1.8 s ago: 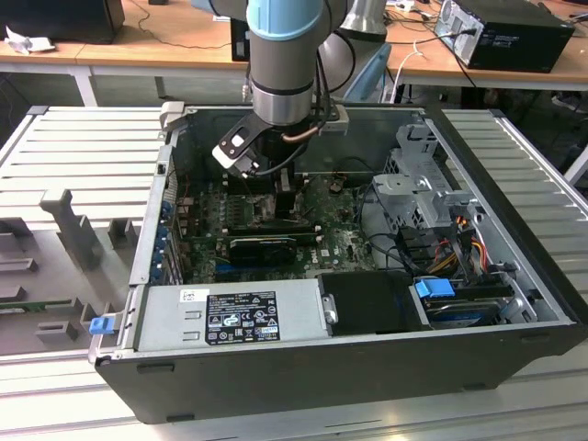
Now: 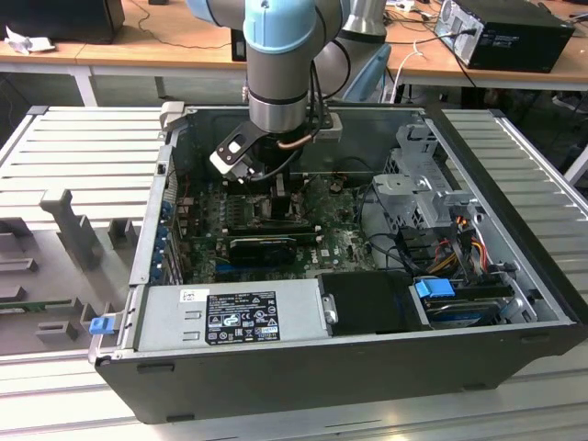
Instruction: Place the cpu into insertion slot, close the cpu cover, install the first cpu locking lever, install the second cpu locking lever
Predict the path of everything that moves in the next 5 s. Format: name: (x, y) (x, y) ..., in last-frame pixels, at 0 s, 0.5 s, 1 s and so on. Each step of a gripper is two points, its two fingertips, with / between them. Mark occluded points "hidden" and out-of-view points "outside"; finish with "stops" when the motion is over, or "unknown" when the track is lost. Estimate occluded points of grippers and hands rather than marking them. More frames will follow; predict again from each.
gripper: (277, 221)/(275, 202) (277, 221)/(275, 203) (278, 222)/(275, 200) (278, 220)/(275, 198) (278, 218)/(275, 196) (277, 210)/(276, 202) (277, 204)/(277, 204) (277, 203)/(277, 203) (280, 201)/(279, 201) stops

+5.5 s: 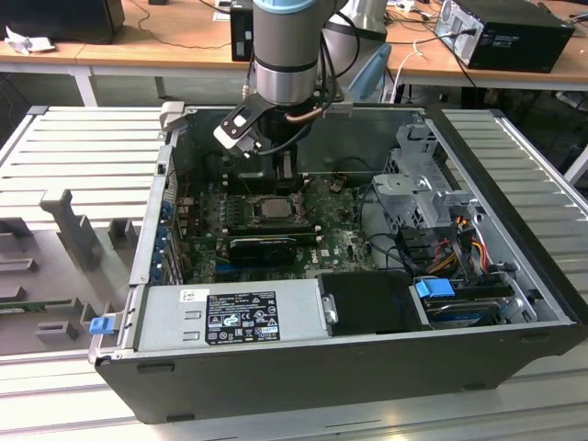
gripper: (282, 196)/(282, 196) (282, 194)/(282, 194) (284, 194)/(284, 194) (284, 192)/(284, 191) (284, 186)/(284, 186) (285, 181)/(285, 181) (287, 180)/(287, 180) (292, 180)/(292, 180) (292, 178)/(292, 177) (296, 175)/(296, 174) (312, 176)/(311, 175)

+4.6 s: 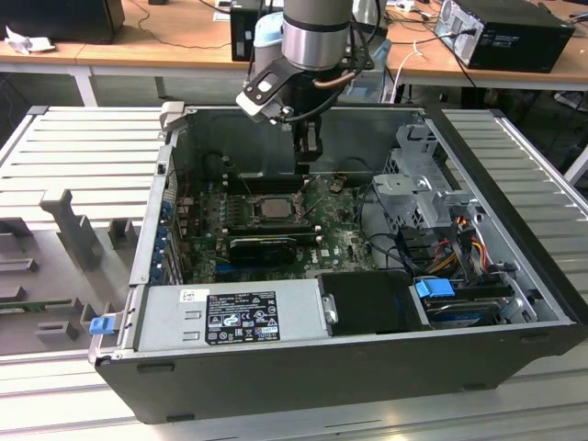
gripper: (301, 174)/(301, 174) (313, 176)/(313, 176) (322, 177)/(322, 177) (330, 179)/(330, 179) (337, 185)/(337, 184) (337, 189)/(337, 189) (332, 190)/(332, 189) (327, 190)/(327, 190) (323, 190)/(323, 190) (320, 190)/(320, 190) (318, 190)/(318, 190)

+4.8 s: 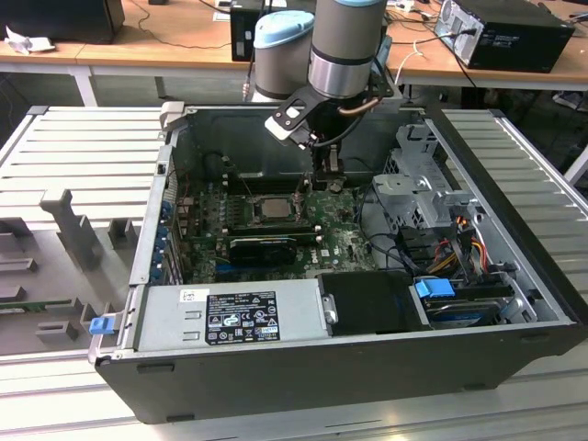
metal CPU socket cover: (300, 196) (298, 196) (297, 196) (297, 196) (297, 196) (296, 196) (286, 202) (277, 209) stops
gripper: (318, 190)/(318, 190) (317, 190)/(317, 190) (315, 190)/(315, 190) (314, 190)/(314, 190) (314, 190)/(314, 190) (313, 190)/(313, 190) (311, 190)/(311, 190) (309, 190)/(309, 190) stops

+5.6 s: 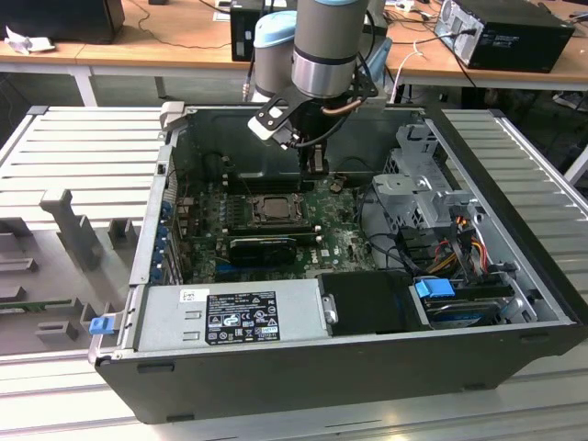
thin metal locking lever: (299, 181) (298, 181) (293, 180) (288, 181) (284, 182) stops
gripper: (306, 190)/(306, 190) (304, 191)/(304, 190) (298, 194)/(298, 194) (290, 195)/(290, 195) (283, 195)/(283, 195) (277, 195)/(277, 195) (276, 195)/(276, 195) (276, 194)/(276, 193) (276, 193)/(276, 193) (277, 190)/(277, 190) (277, 186)/(277, 186)

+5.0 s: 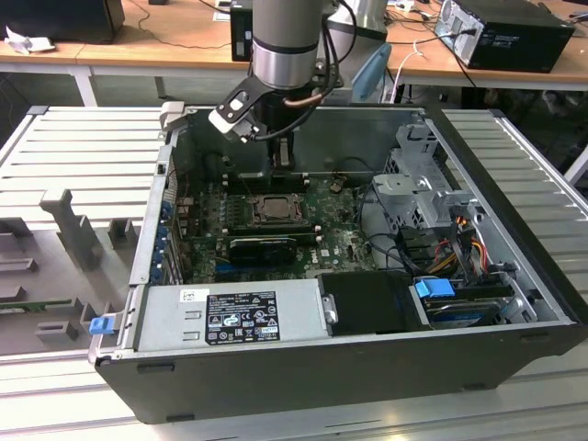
gripper: (277, 186)/(277, 186) (277, 181)/(277, 181) (277, 172)/(277, 172) stops

